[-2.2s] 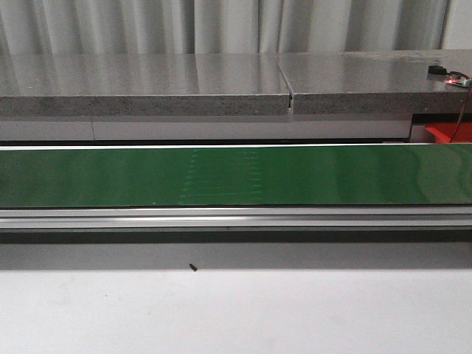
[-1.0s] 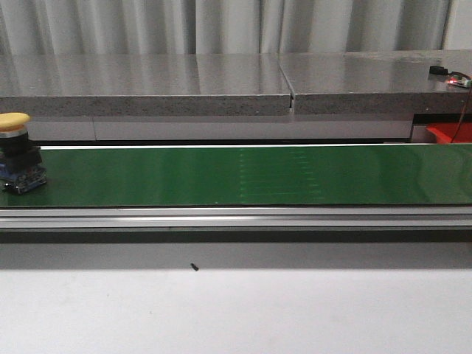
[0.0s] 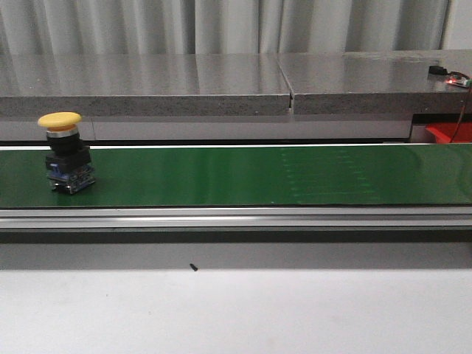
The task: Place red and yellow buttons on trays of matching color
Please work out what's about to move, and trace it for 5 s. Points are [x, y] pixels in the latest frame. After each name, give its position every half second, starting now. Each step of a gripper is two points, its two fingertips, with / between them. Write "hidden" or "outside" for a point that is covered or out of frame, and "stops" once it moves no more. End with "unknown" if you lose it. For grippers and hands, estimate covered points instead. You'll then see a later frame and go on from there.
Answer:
yellow push button: [66, 153] [91, 153] [116, 152] [138, 152] [163, 152] [187, 152] [212, 151] [239, 151] [264, 151] [288, 150] [314, 150]
yellow push button: hidden hidden hidden hidden hidden [0, 156] [4, 154] [20, 152] [42, 151] [64, 151] [89, 151]
robot's right gripper: outside outside outside outside outside outside outside outside outside [459, 50]/outside [361, 87]/[404, 82]

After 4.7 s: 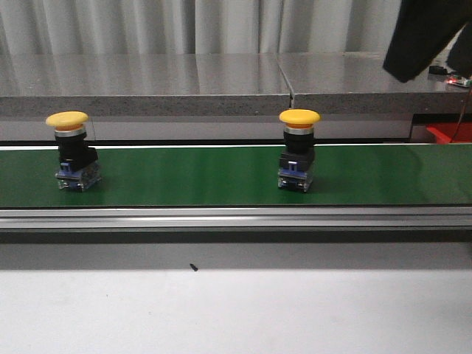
yellow push button: [298, 150] [324, 150] [345, 149] [352, 147] hidden hidden hidden hidden hidden hidden hidden
yellow push button: [74, 151] [99, 151] [124, 150] [149, 150] [176, 150] [202, 150] [227, 149] [252, 149] [278, 149] [304, 148] [330, 148]
robot's right gripper: [410, 66]/[460, 66] [338, 102]/[380, 96] [336, 133]/[360, 127] [358, 109]/[381, 105] outside outside outside outside outside outside outside

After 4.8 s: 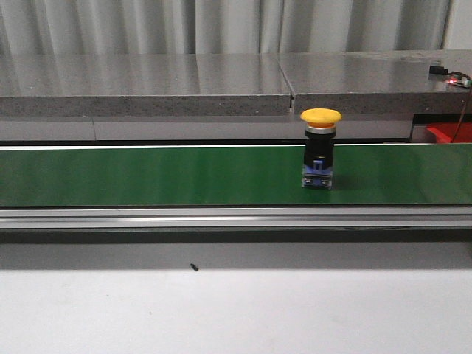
yellow push button: [319, 148] [346, 148] [369, 147] [388, 141] [418, 122] [471, 108] hidden hidden hidden hidden hidden
robot's right gripper: outside [444, 109]/outside [386, 141]/[419, 137] [375, 127]/[397, 125] [409, 102]/[433, 102] outside outside outside stops

